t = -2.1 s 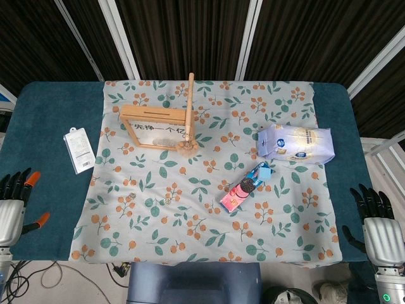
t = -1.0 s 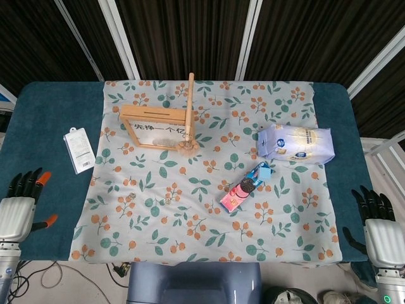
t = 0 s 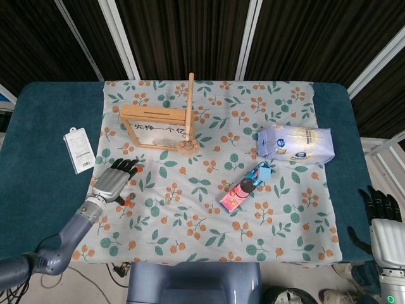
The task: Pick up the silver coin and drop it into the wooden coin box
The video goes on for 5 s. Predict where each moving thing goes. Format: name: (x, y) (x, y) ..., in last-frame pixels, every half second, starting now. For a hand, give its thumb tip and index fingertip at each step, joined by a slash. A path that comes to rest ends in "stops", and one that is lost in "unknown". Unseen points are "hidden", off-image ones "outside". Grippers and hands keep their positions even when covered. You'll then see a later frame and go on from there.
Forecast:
silver coin: (132, 196) (132, 196) (132, 196) (132, 196) (132, 196) (132, 195) (128, 194) (121, 184) (121, 139) (134, 107) (144, 102)
left robot hand: (130, 203)/(141, 169) (131, 198)/(141, 165) (131, 199)/(141, 168) (131, 200)/(139, 174) (131, 201)/(136, 185) (131, 199)/(132, 190) (127, 196)/(129, 190) (121, 186)/(121, 181) (121, 141)/(121, 137) (134, 108)/(134, 105) (144, 103)/(144, 100)
right robot hand: (349, 227)/(360, 190) (350, 228)/(360, 190) (350, 228)/(360, 191) (350, 229)/(360, 191) (350, 229)/(360, 191) (351, 229)/(361, 191) (351, 229)/(361, 191) (351, 229)/(362, 191) (352, 227)/(365, 190) (354, 227)/(367, 190) (356, 227)/(370, 190)

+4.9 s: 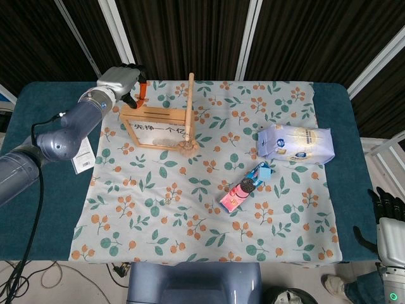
silver coin: (142, 101) (152, 108) (156, 111) (158, 112) (158, 111) (159, 112) (159, 113) (159, 113) (159, 113) (162, 143) (162, 143)
left robot hand: (142, 102)/(142, 98) (152, 109)/(153, 106) (156, 112)/(156, 108) (158, 113)/(159, 110) (158, 113)/(159, 110) (159, 113)/(160, 110) (159, 114)/(160, 111) (158, 114)/(159, 111) (159, 115)/(160, 111) (160, 107)/(162, 101) (144, 170)/(148, 160)
right robot hand: (355, 227)/(370, 190) (358, 227)/(373, 189) (359, 227)/(375, 189) (359, 226)/(375, 189) (359, 226)/(375, 189) (361, 225)/(378, 189) stops

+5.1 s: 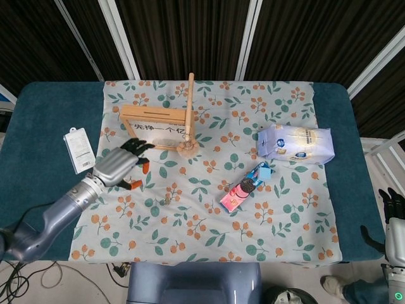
left robot hand: (140, 182)/(146, 172) (168, 208)/(175, 197) (168, 203)/(176, 191) (166, 202)/(175, 189) (166, 202)/(175, 190) (166, 203)/(175, 191) (166, 203)/(174, 192) (166, 204)/(172, 195) (166, 205)/(170, 198) stops
right robot hand: (363, 226)/(380, 190) (364, 227)/(382, 190) (365, 227)/(383, 191) (366, 227)/(385, 191) (366, 227)/(385, 191) stops

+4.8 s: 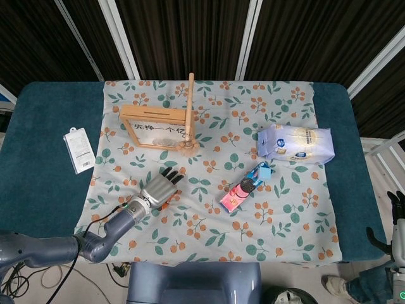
silver coin: (167, 202) (166, 201) (166, 201) (166, 201) (166, 201) (165, 200) (156, 192) (142, 167) (145, 127) (153, 98) (160, 108)
left robot hand: (166, 205)/(168, 200) (166, 203)/(168, 199) (166, 203)/(168, 199) (165, 203)/(168, 199) (165, 203)/(167, 199) (165, 202)/(166, 198) (157, 194)/(156, 190) (144, 169)/(142, 166) (147, 128)/(143, 126) (155, 99)/(152, 96) (161, 110)/(159, 107)

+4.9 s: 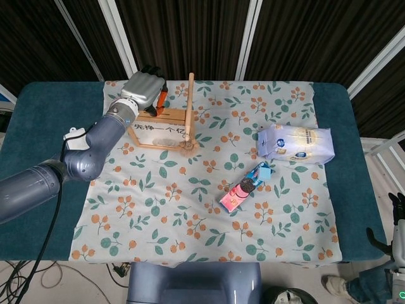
robot's left hand: (161, 97) (161, 104) (160, 104) stops

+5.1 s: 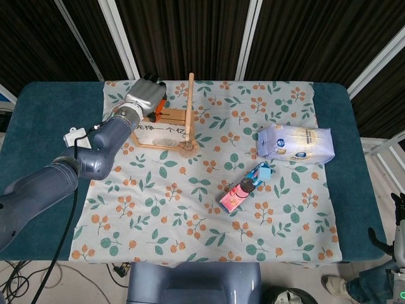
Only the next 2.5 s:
silver coin: (159, 113) (159, 114) (160, 119) (165, 138) (166, 142) (166, 142)
left robot hand: (160, 116)/(158, 112) (160, 116)/(160, 108) (159, 114)/(170, 91) (158, 107)/(169, 81) (119, 116)/(127, 84) (83, 170)/(86, 137)
right robot hand: (370, 229)/(392, 193) (370, 229)/(392, 193) (371, 229)/(393, 194) (371, 229)/(394, 194) (368, 226)/(389, 190) (360, 223)/(375, 186)

